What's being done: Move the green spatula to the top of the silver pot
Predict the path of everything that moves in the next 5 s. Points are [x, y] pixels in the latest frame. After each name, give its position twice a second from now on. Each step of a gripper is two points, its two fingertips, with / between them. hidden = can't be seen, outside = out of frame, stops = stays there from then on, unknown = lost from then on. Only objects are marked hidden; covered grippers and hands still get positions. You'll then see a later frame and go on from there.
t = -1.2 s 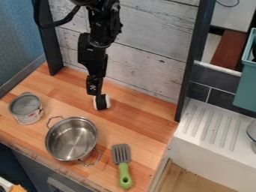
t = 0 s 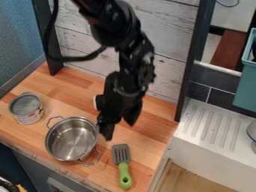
green-handled spatula: [122, 164] [122, 164] [122, 164] [125, 164] [129, 163] [127, 158] [124, 148] [125, 136] [127, 126] [126, 116] [116, 111]
black and white sushi roll: [102, 102] [102, 102] [102, 102] [102, 102] [102, 102] [102, 102] [102, 102] [102, 102] [102, 102] [101, 101] [96, 96]
black robot gripper: [108, 140]/[131, 125] [105, 157]/[134, 147] [107, 171]/[140, 166] [117, 176]/[145, 172] [125, 178]/[145, 175] [125, 174]/[142, 171] [126, 161]/[141, 157] [130, 148]/[144, 142] [132, 136]/[143, 130] [131, 126]/[141, 120] [121, 120]/[130, 114]

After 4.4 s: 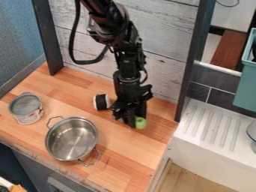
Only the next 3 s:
green-handled spatula: [128, 117] [118, 112] [108, 107] [98, 101] [92, 95] [83, 89] [80, 93]
black and white sushi roll: [102, 102] [97, 97] [93, 92] [88, 86] [84, 81] hidden hidden
black robot gripper: [133, 127]/[143, 121] [123, 121]/[132, 115] [113, 115]/[122, 109] [104, 109]/[111, 102] [98, 102]/[106, 95] [90, 95]/[97, 88] [86, 100]/[94, 93]

